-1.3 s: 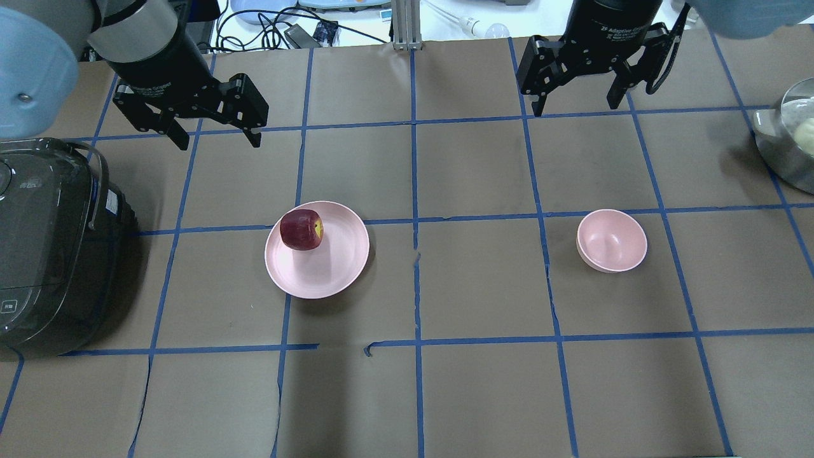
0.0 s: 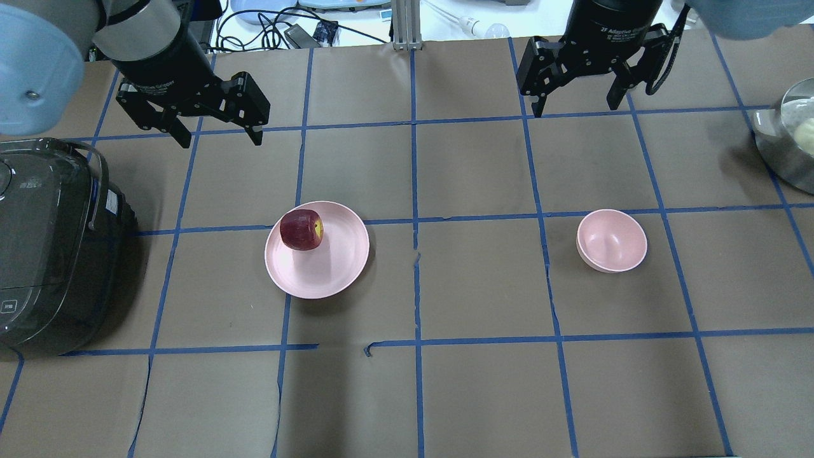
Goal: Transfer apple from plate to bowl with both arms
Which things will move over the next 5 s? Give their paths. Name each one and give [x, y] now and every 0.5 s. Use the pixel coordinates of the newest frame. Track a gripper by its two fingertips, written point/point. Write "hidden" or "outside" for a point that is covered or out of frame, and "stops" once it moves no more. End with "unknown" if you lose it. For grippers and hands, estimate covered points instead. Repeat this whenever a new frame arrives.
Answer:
red apple: [301, 229] [301, 229] [301, 229] [301, 229] [301, 229] [301, 229] [301, 229] [301, 228] [299, 226] [299, 215] [301, 197]
small pink bowl: [612, 240] [612, 240] [612, 240] [612, 240] [612, 240] [612, 240] [612, 240] [609, 237] [605, 230] [559, 228] [485, 235]
robot's left gripper: [192, 144]/[258, 140] [191, 143]/[257, 140] [193, 144]/[258, 141] [195, 144]/[260, 141] [199, 147]/[263, 144] [226, 164]/[282, 160] [257, 196]/[306, 191] [277, 225]/[319, 220] [282, 231]/[320, 226] [282, 214]/[314, 210] [285, 198]/[320, 192]
robot's right gripper: [538, 111]/[607, 105] [538, 111]/[607, 105] [538, 111]/[607, 105] [538, 111]/[607, 105] [548, 114]/[616, 109] [606, 143]/[667, 142] [623, 200]/[674, 202] [614, 229]/[655, 231] [631, 236]/[636, 236] [594, 217]/[596, 218] [515, 236]/[518, 236]

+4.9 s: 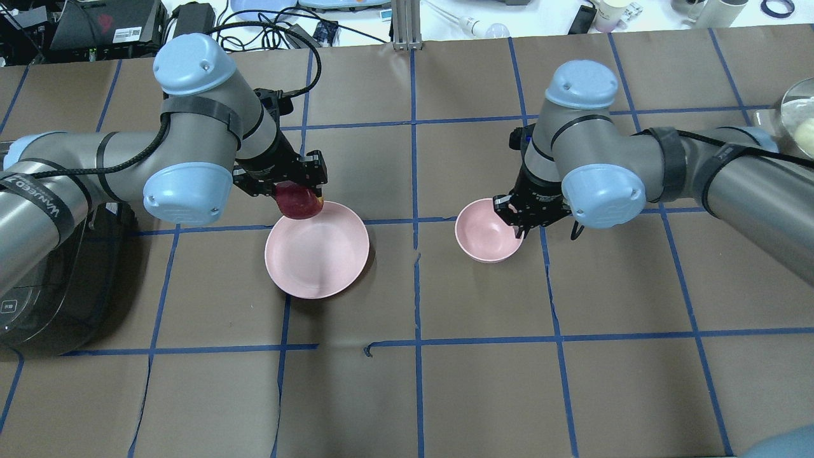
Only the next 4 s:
red apple: [299, 198] [319, 195] [354, 196] [422, 208] [469, 230] [477, 241] [476, 249] [480, 248] [483, 250]
small pink bowl: [490, 230] [479, 247] stops
robot's left gripper: [284, 200]/[318, 193] [306, 197]/[341, 188] [335, 197]/[371, 185] [401, 208]/[437, 195] [456, 231]/[490, 217] [462, 247]/[494, 233] [461, 247]/[494, 233] [451, 223]/[492, 206] [332, 199]/[377, 190]
robot's right gripper: [521, 232]/[524, 232] [506, 251]/[509, 251] [502, 201]/[547, 200] [524, 155]/[588, 151] [530, 128]/[597, 125] [533, 116]/[601, 113] stops

